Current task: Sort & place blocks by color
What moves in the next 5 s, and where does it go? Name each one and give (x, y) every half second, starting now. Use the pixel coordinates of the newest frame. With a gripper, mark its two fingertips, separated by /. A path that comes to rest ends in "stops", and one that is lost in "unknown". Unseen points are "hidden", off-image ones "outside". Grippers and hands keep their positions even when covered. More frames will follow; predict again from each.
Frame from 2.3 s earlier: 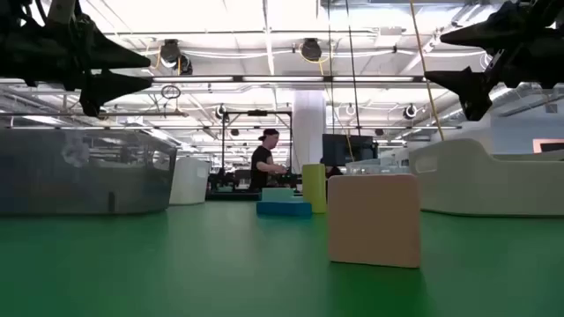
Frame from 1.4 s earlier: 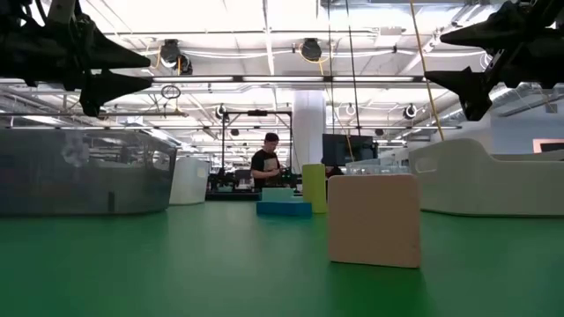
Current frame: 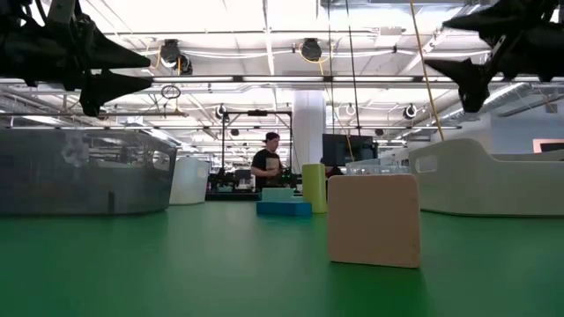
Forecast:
robot's left gripper: (152, 83)/(151, 63) (152, 83)/(151, 63) (152, 83)/(151, 63) (152, 79)/(150, 66) (153, 73)/(152, 58) (145, 28)/(140, 3) (143, 20)/outside (172, 28)/(176, 5) (177, 26)/(182, 3) stops
robot's right gripper: (444, 39)/(428, 73) (411, 24)/(411, 49) (372, 38)/(382, 57) (343, 31)/(353, 51) (339, 2)/(345, 28) outside/(333, 4) (293, 11)/(304, 35) (303, 95)/(315, 111) (311, 150)/(312, 153) (300, 161)/(306, 161) (309, 166)/(315, 165)

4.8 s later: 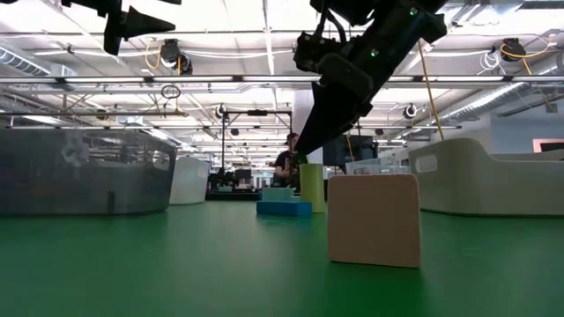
yellow-green cylinder block: (312, 188) (312, 188) (312, 187) (311, 164) (320, 112) (359, 100) (389, 124) hidden hidden hidden hidden
robot's left gripper: (177, 26)/(182, 2) (177, 26)/(182, 3) (176, 30)/(182, 9) (175, 38)/(180, 20) (177, 29)/(183, 8) (178, 28)/(183, 5) (192, 55)/(201, 34) (193, 53)/(201, 32) (194, 51)/(202, 30) (194, 54)/(203, 34) (194, 55)/(202, 35)
robot's right gripper: (300, 153)/(306, 155) (308, 174)/(318, 175) (304, 172)/(312, 174) (300, 160)/(306, 162) (316, 81)/(323, 86) (359, 91)/(367, 93) (384, 116)/(394, 116) (381, 118)/(398, 117) (331, 106)/(346, 115) (277, 140)/(290, 150) (271, 187)/(286, 190)

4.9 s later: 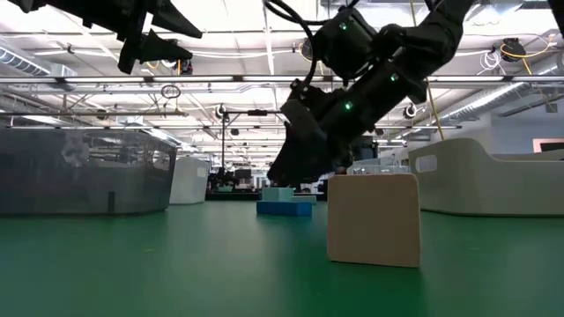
light teal cube block: (278, 198) (275, 164) (273, 129) (271, 95) (277, 65) (274, 64) (272, 65) (273, 70) (274, 74) hidden hidden
robot's left gripper: (194, 55)/(202, 35) (194, 55)/(202, 35) (195, 55)/(203, 33) (202, 60)/(210, 33) (225, 72)/(234, 35) (246, 78)/(253, 34) (278, 78)/(288, 34) (281, 81)/(286, 64) (280, 82)/(285, 65) (264, 103)/(271, 88) (189, 128)/(200, 120)
robot's right gripper: (270, 180)/(285, 184) (273, 195)/(287, 198) (271, 189)/(279, 191) (271, 89)/(278, 92) (279, 61)/(284, 63) (276, 61)/(281, 63) (274, 61)/(279, 64) (278, 69)/(283, 72) (289, 73)/(295, 79) (319, 90)/(327, 98) (305, 117)/(321, 128)

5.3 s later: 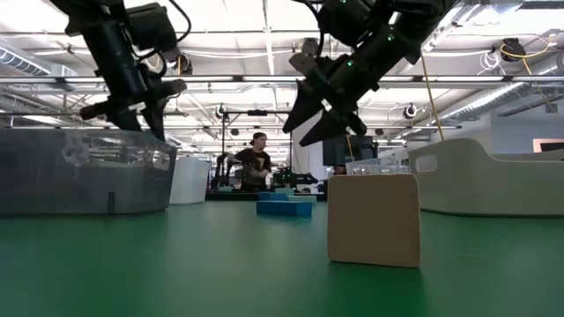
blue rectangular block: (284, 209) (284, 209) (284, 209) (284, 209) (284, 208) (284, 173) (282, 95) (277, 55) stops
robot's left gripper: (148, 146)/(162, 143) (143, 145)/(161, 142) (147, 142)/(172, 137) (158, 137)/(181, 132) (164, 141)/(185, 132) (184, 130)/(203, 116) (231, 76)/(242, 49) (241, 65)/(251, 34) (259, 59)/(266, 24) (264, 75)/(273, 43) (274, 53)/(275, 45)
robot's right gripper: (285, 132)/(301, 144) (270, 141)/(285, 156) (268, 132)/(283, 147) (263, 185)/(281, 188) (283, 224)/(296, 221) (284, 200)/(293, 202) (277, 92)/(285, 97) (269, 54)/(276, 60) (270, 55)/(276, 60) (268, 49)/(274, 54) (269, 51)/(275, 55)

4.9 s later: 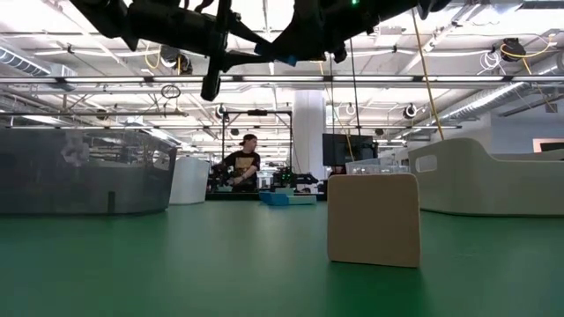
blue rectangular block: (276, 54) (276, 51) (264, 75) (203, 97) (131, 118) (108, 139) (125, 137) (87, 148) (85, 166) (91, 198) (92, 198)
robot's left gripper: (273, 56)/(275, 48) (274, 52)/(275, 44) (266, 71)/(268, 65) (218, 83)/(221, 77) (136, 120)/(141, 116) (106, 143)/(113, 141) (129, 130)/(135, 126) (91, 151)/(100, 148) (82, 152)/(92, 149) (100, 151)/(117, 144) (171, 70)/(186, 50)
robot's right gripper: (269, 51)/(275, 56) (267, 48)/(278, 57) (308, 60)/(320, 72) (328, 92)/(341, 98) (319, 85)/(333, 92) (323, 115)/(337, 123) (315, 115)/(327, 124) (304, 98)/(313, 108) (297, 121)/(306, 128) (291, 123)/(299, 129) (300, 137)/(306, 140)

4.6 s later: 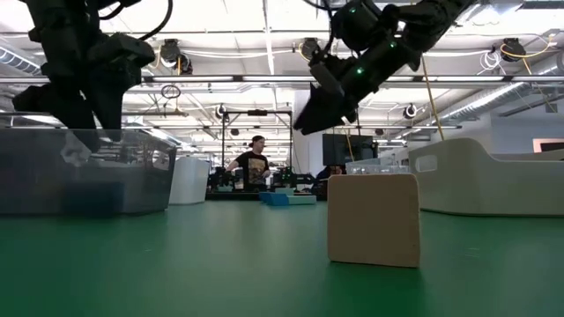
light teal rectangular block: (301, 200) (301, 200) (301, 200) (301, 200) (296, 198) (293, 197) (293, 196) (293, 196) (295, 196) (278, 143) (265, 66)
robot's left gripper: (100, 149)/(118, 140) (191, 40)/(202, 17) outside outside outside outside outside outside outside outside (231, 25)/(238, 6)
robot's right gripper: (295, 129)/(304, 133) (299, 150)/(304, 151) (308, 193)/(308, 189) (306, 190)/(306, 187) (311, 212)/(307, 209) (308, 206)/(308, 206) (291, 180)/(301, 185) (287, 194)/(301, 196) (293, 195)/(295, 195) (275, 146)/(278, 148) (262, 59)/(263, 61)

